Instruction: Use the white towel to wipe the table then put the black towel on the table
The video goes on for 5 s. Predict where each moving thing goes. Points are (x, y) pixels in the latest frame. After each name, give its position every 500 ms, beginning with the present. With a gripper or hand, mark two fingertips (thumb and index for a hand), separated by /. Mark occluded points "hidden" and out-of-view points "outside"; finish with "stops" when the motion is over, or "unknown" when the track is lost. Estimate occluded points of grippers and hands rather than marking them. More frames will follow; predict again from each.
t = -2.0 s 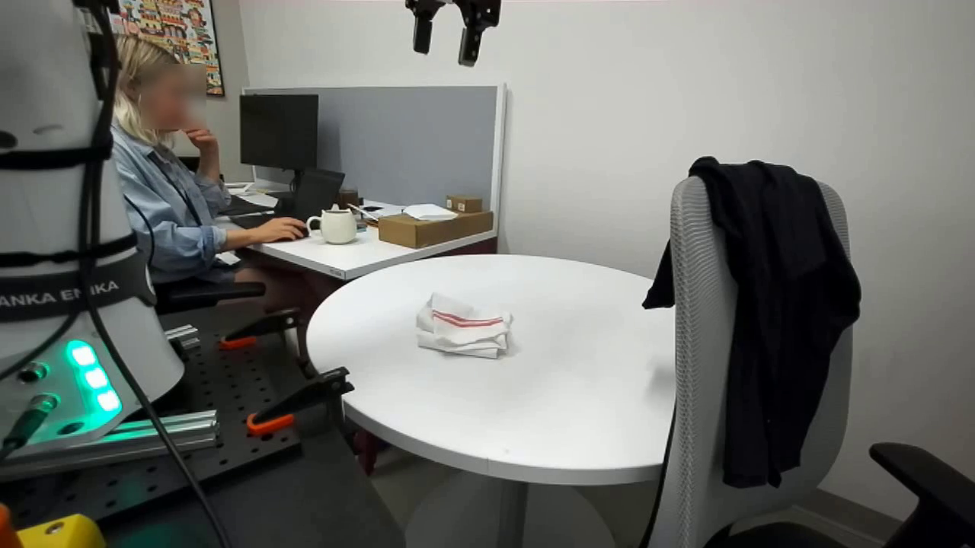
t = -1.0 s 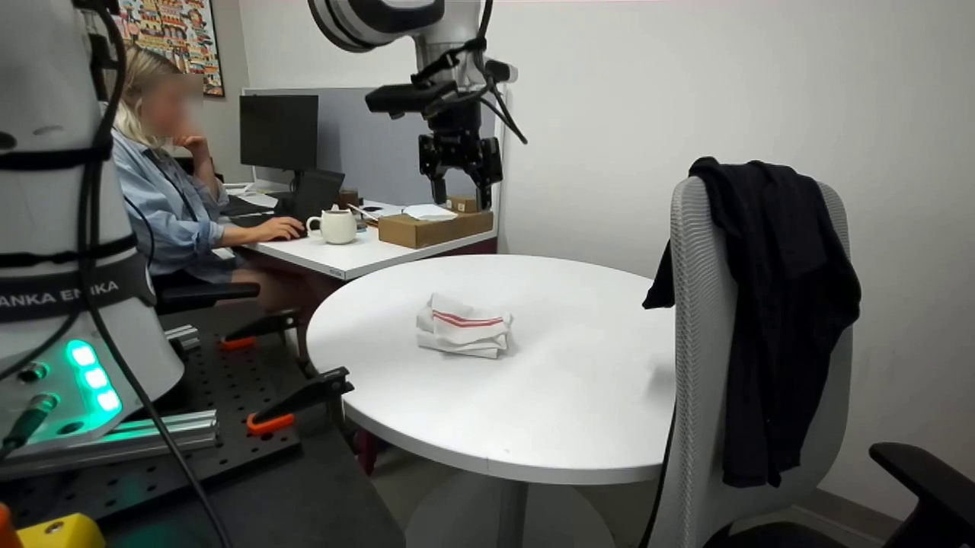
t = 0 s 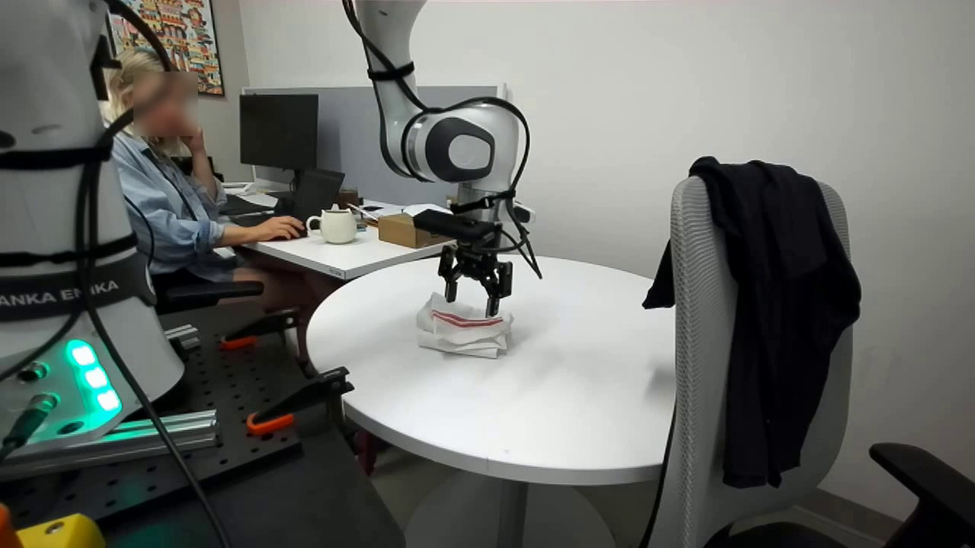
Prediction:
white towel with red stripes: (463, 329) (458, 326) (454, 323) (451, 321) (492, 356) (515, 391) (482, 378) (428, 335) (402, 308) (400, 295) (399, 282)
hand on the left: (186, 137)/(183, 123) (186, 136)/(184, 123) (187, 136)/(185, 122) (189, 134)/(188, 121) (203, 125)/(204, 112) (210, 126)/(217, 112) (207, 123)/(221, 109) (184, 119)/(191, 103) (175, 121)/(175, 107) (176, 129)/(173, 121) (178, 137)/(171, 134)
gripper: (489, 315)/(452, 301) (477, 343)/(451, 332) (466, 336)/(461, 334) (452, 329)/(449, 328) (493, 360)/(491, 359) (527, 419)/(524, 417) (477, 386)/(473, 385) (420, 338)/(417, 338) (400, 307)/(397, 307) (400, 290)/(398, 290) (405, 285)/(403, 285)

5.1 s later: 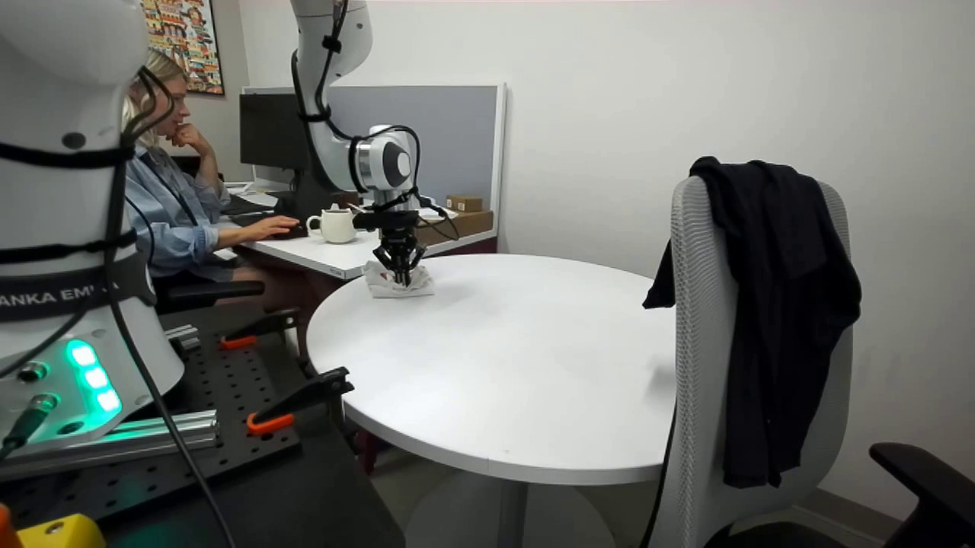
white towel with red stripes: (399, 280) (414, 281) (429, 282) (464, 296) (539, 336) (540, 364) (482, 353) (454, 334) stops
hand on the left: (178, 139)/(171, 135) (181, 140)/(173, 137) (184, 142)/(175, 138) (186, 143)/(177, 139) (187, 143)/(178, 139) (187, 143)/(178, 139) (187, 143)/(178, 139) (197, 139)/(209, 147) (220, 163)/(241, 171) (247, 201)/(270, 201) (254, 209)/(277, 208)
gripper: (404, 284)/(402, 284) (389, 274)/(387, 274) (396, 274)/(394, 274) (468, 294)/(465, 294) (544, 337)/(542, 337) (556, 380)/(553, 379) (481, 365)/(478, 364) (458, 337)/(450, 336) (476, 355)/(448, 342) (488, 361)/(454, 337) (508, 311)/(471, 293)

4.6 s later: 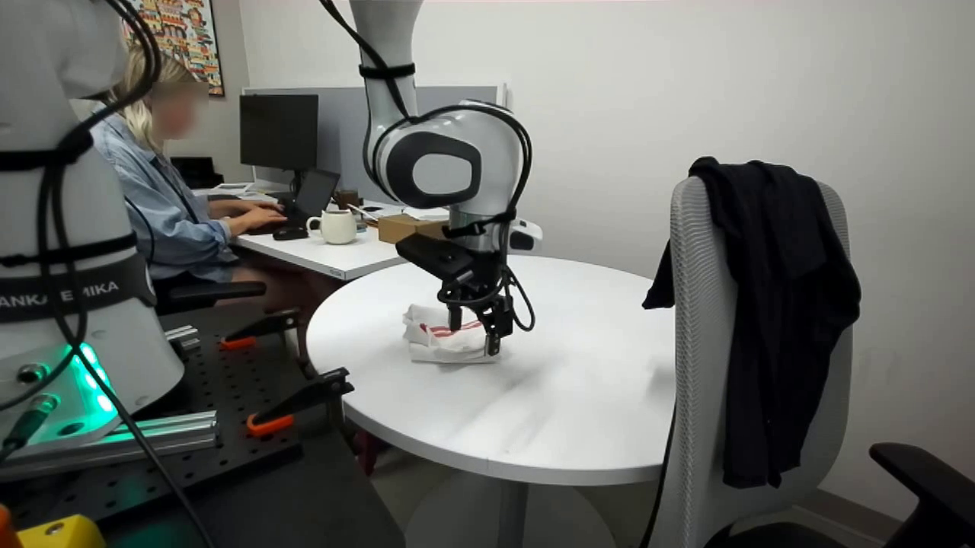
hand on the right: (267, 221)/(286, 218) (264, 223)/(284, 221) (262, 225)/(281, 225) (261, 227)/(279, 227) (261, 227)/(281, 226) (264, 220)/(283, 218) (215, 178)/(227, 168) (165, 143)/(169, 125) (165, 143)/(169, 125) (195, 165)/(204, 150) (275, 224)/(297, 215)
gripper: (490, 354)/(456, 330) (518, 296)/(479, 280) (574, 204)/(525, 205) (627, 130)/(571, 153) (692, 97)/(624, 132) (749, 126)/(670, 157) (762, 157)/(685, 178) (729, 186)/(681, 194) (723, 188)/(700, 192) (736, 168)/(695, 177) (729, 137)/(709, 143)

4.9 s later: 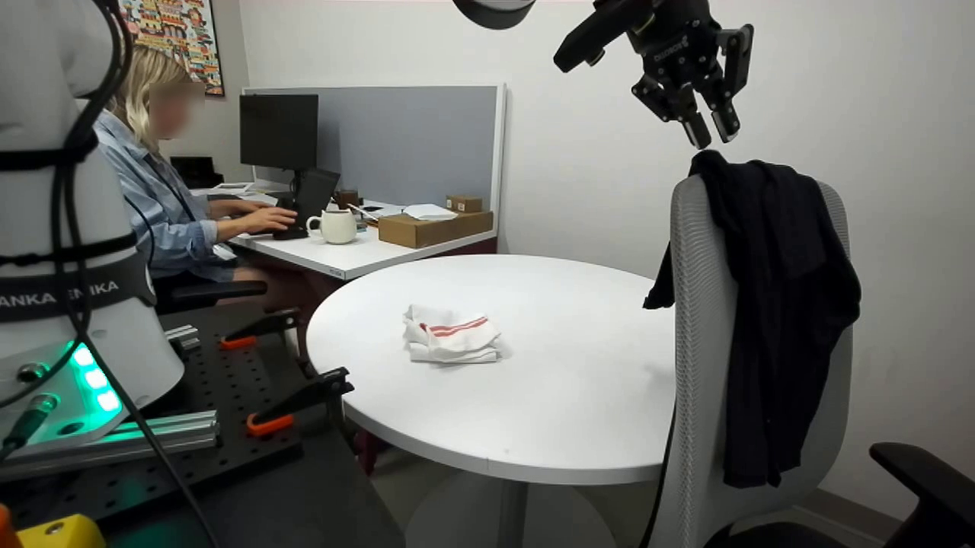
black cloth: (771, 301) (771, 301) (771, 301) (771, 301) (771, 301) (764, 296) (739, 253) (681, 161) (563, 115) (463, 136) (489, 160)
gripper: (733, 137)/(706, 145) (718, 143)/(710, 145) (729, 143)/(680, 156) (718, 157)/(676, 167) (700, 164)/(696, 165) (703, 142)/(700, 143) (659, 68)/(656, 69) outside outside outside outside

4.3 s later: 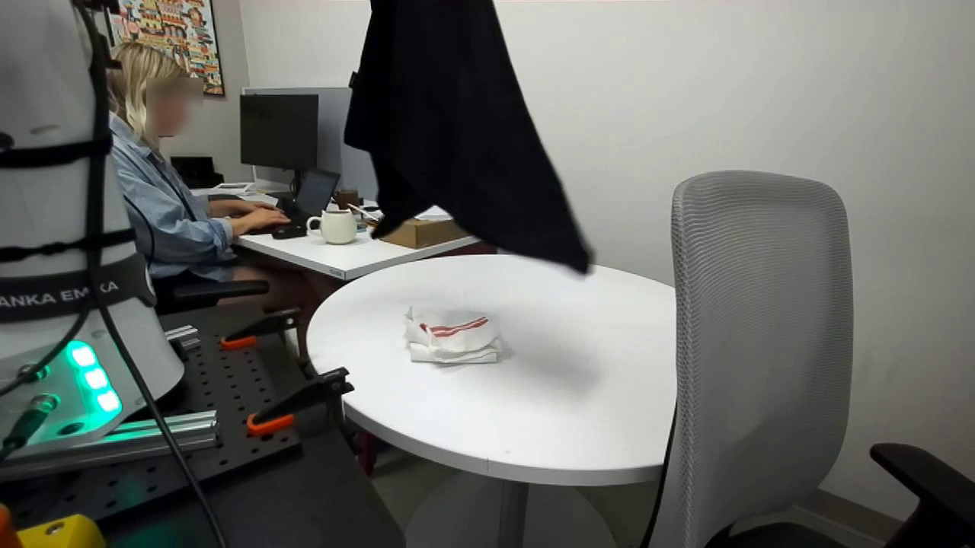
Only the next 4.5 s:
black cloth: (454, 128) (480, 152) (506, 176) (569, 176) (657, 160) (668, 193) (652, 243) (648, 286) (645, 328) (643, 362)
hand on the right: (270, 222)/(289, 221) (276, 226)/(296, 224) (282, 230)/(303, 227) (283, 231)/(305, 228) (281, 231)/(302, 228) (280, 231)/(302, 228) (281, 231)/(302, 228) (284, 228)/(303, 228) (288, 226)/(304, 227) (291, 224)/(305, 227)
gripper: outside outside outside outside outside outside (709, 26)/(706, 27) (716, 86)/(686, 96) (677, 97)/(631, 106) (567, 181)/(530, 176)

